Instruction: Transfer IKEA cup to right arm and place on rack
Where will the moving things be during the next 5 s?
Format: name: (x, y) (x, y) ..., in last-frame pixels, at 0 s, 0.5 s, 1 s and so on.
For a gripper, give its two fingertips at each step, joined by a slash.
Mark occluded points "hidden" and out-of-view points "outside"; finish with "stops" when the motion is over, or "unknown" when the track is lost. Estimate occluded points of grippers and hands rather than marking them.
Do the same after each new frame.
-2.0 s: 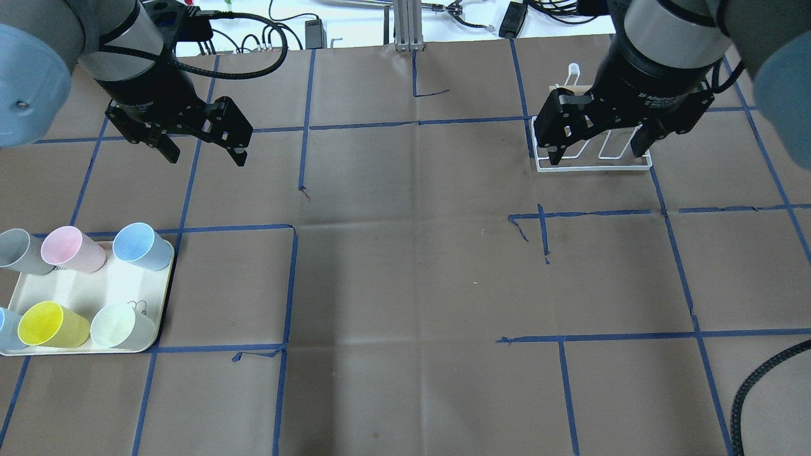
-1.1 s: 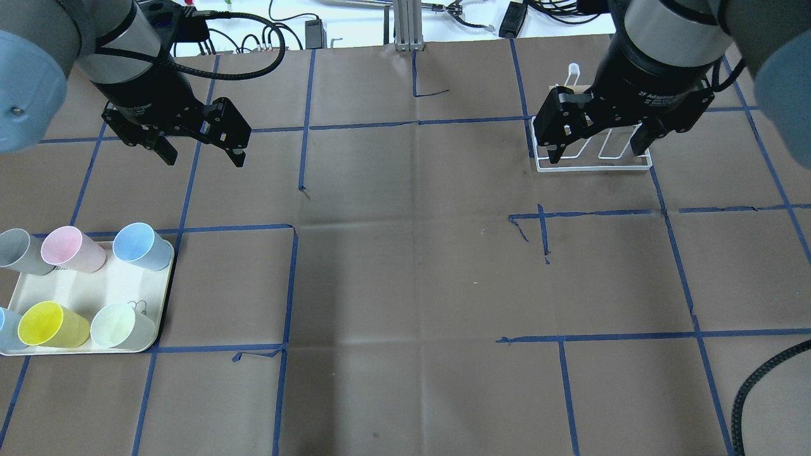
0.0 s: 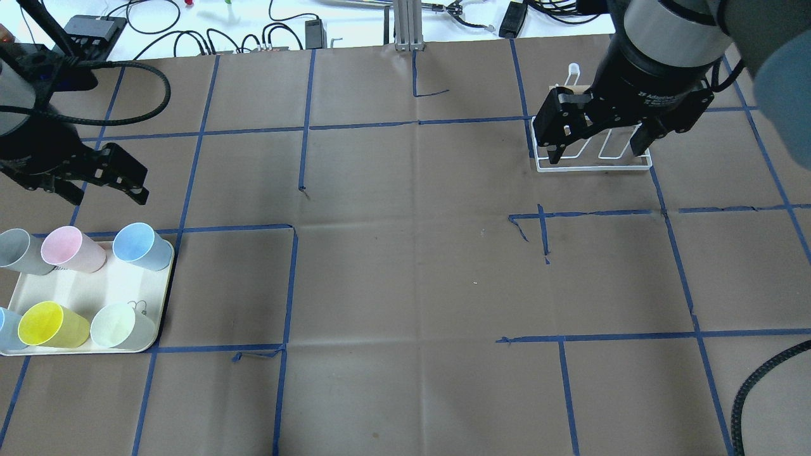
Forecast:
light blue cup: (143, 247) (143, 247) (143, 247) (143, 247) (143, 247) (143, 249) (141, 251) (122, 233) (101, 189) (146, 131) (204, 84)
robot's left gripper: (83, 200)/(143, 199) (44, 215)/(102, 215) (81, 226)/(132, 225) (120, 242)/(165, 240) (131, 250)/(174, 248) (135, 252)/(174, 250) (150, 249)/(154, 249) (137, 233)/(138, 233) (110, 184)/(111, 184) (144, 134)/(145, 133) (204, 69)/(205, 69)
robot's right gripper: (554, 158)/(629, 151) (554, 158)/(629, 151) (554, 158)/(629, 151) (554, 158)/(629, 151) (554, 158)/(629, 152) (554, 157)/(629, 151) (554, 158)/(629, 152) (554, 158)/(629, 151) (554, 158)/(629, 152) (553, 157)/(627, 150) (510, 100)/(575, 106)

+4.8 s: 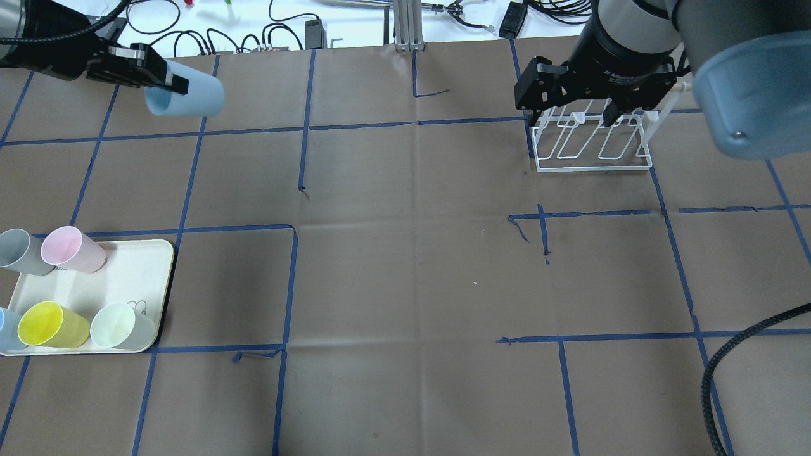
light blue cup: (185, 92) (246, 64) (291, 73) (332, 86) (359, 76) (383, 77) (394, 97) (397, 105) (400, 110) stops
robot's left gripper: (185, 89)/(186, 89) (244, 57)/(245, 57) (286, 82)/(287, 82) (333, 102)/(333, 103) (358, 87)/(358, 87) (384, 91)/(385, 91) (393, 112)/(394, 112) (398, 121)/(398, 122) stops
robot's right gripper: (532, 122)/(601, 123) (463, 52)/(520, 75) (429, 39)/(468, 84) (431, 70)/(446, 126) (429, 88)/(436, 142) (425, 90)/(433, 144) (423, 90)/(431, 144) (411, 91)/(422, 145) (408, 76)/(418, 131) stops

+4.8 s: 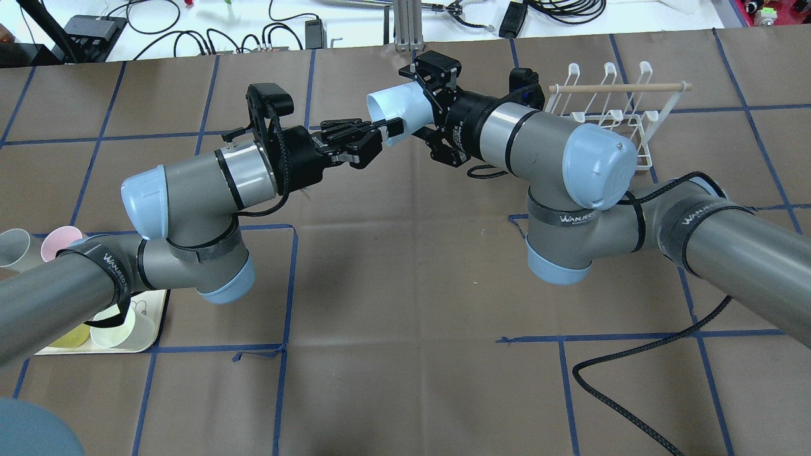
light blue cup: (402, 110) (402, 110) (401, 110) (401, 108) (409, 101) (438, 82) (509, 54) (554, 25) (587, 12) (588, 19) (578, 38)
robot's left gripper: (401, 123)/(402, 123) (401, 123)/(402, 123) (401, 122)/(402, 122) (394, 115)/(405, 121) (362, 114)/(392, 131) (308, 124)/(334, 132) (280, 108)/(308, 96) (257, 128)/(297, 107) (195, 153)/(250, 132) (166, 171)/(231, 159) (159, 179)/(227, 170)
robot's right gripper: (405, 72)/(414, 127) (404, 77)/(413, 125) (403, 80)/(410, 119) (403, 79)/(410, 118) (404, 77)/(411, 116) (435, 49)/(449, 83) (498, 32)/(530, 42) outside outside (568, 12)/(603, 6) (556, 29)/(589, 23)

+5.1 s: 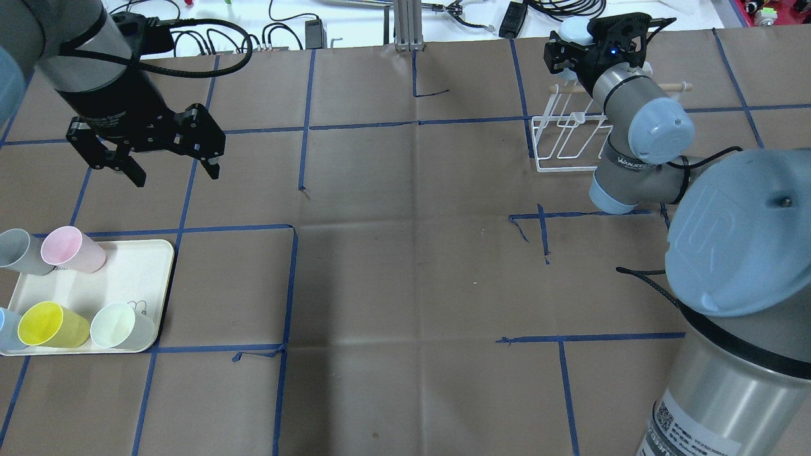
light blue cup: (574, 46) (572, 64) (569, 81) (569, 81) (569, 81) hidden (569, 81) (569, 81) (569, 81) hidden hidden
pale greenish-white cup: (123, 327) (123, 327) (123, 327) (123, 327) (123, 327) (123, 327) (123, 327) (121, 329) (110, 314) (88, 243) (66, 172)
robot's left gripper: (144, 184)/(212, 176) (71, 248)/(133, 242) (47, 303)/(106, 299) (55, 304)/(113, 301) (96, 318)/(148, 317) (113, 321)/(162, 320) (115, 324)/(161, 322) (134, 325)/(144, 325) (124, 314)/(125, 314) (71, 255)/(73, 255) (59, 170)/(61, 170)
robot's right gripper: (554, 34)/(587, 29) (551, 40)/(587, 35) (549, 40)/(594, 33) (550, 13)/(600, 4) outside outside outside outside outside outside outside/(463, 33)

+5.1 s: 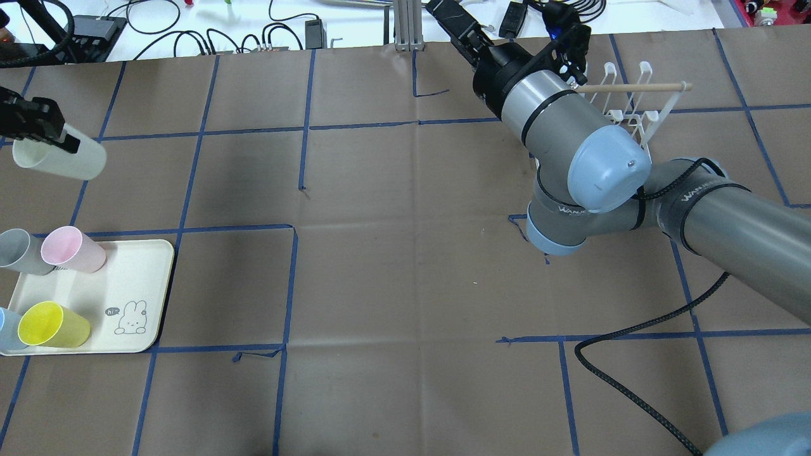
pale greenish-white cup: (60, 152) (132, 91) (192, 70) (250, 55) (307, 68) (363, 99) (380, 103) (382, 101) (387, 101) stops
robot's left gripper: (75, 146)/(76, 146) (139, 88)/(141, 88) (201, 74)/(202, 74) (255, 65)/(256, 66) (305, 76)/(306, 77) (370, 114)/(371, 115) (386, 118)/(386, 119) (386, 114)/(387, 115) (392, 116)/(393, 117) stops
robot's right gripper: (434, 4)/(462, 44) (441, 15)/(454, 65) (441, 14)/(453, 65) (442, 16)/(454, 67) (443, 17)/(454, 68) (443, 17)/(454, 68) (443, 24)/(454, 74) (441, 48)/(445, 101) (424, 66)/(426, 119) (416, 63)/(419, 116) (406, 65)/(410, 118)

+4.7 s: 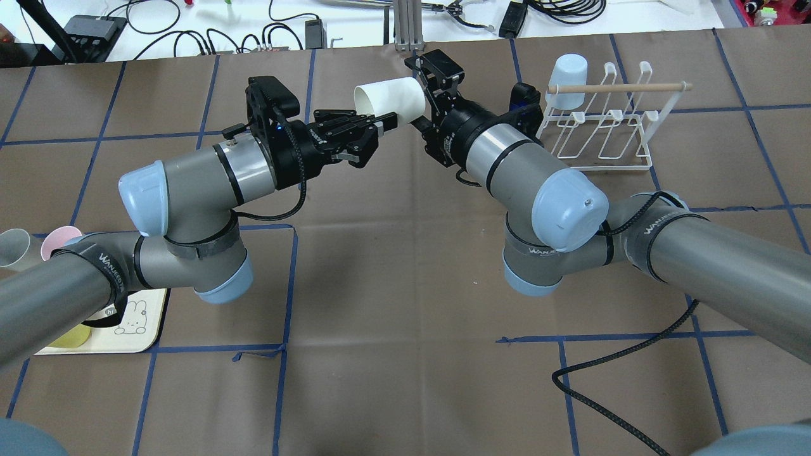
pale greenish-white cup: (390, 103) (390, 103) (390, 103) (390, 104) (389, 104) (390, 102) (390, 101) (391, 101) (429, 81) (467, 62) (522, 51)
robot's left gripper: (395, 117)/(396, 118) (395, 117)/(396, 117) (395, 117)/(396, 117) (396, 117)/(396, 117) (395, 116)/(396, 117) (395, 115)/(396, 116) (382, 108)/(399, 118) (349, 100)/(382, 120) (282, 99)/(309, 113) (244, 90)/(276, 83) (233, 101)/(279, 83)
robot's right gripper: (412, 62)/(415, 115) (404, 68)/(408, 121) (402, 69)/(407, 122) (396, 67)/(401, 120) (394, 69)/(399, 118) (392, 72)/(396, 108) (392, 71)/(396, 107) (392, 70)/(396, 106) (412, 48)/(415, 84) (462, 22)/(475, 51) (500, 19)/(525, 31)

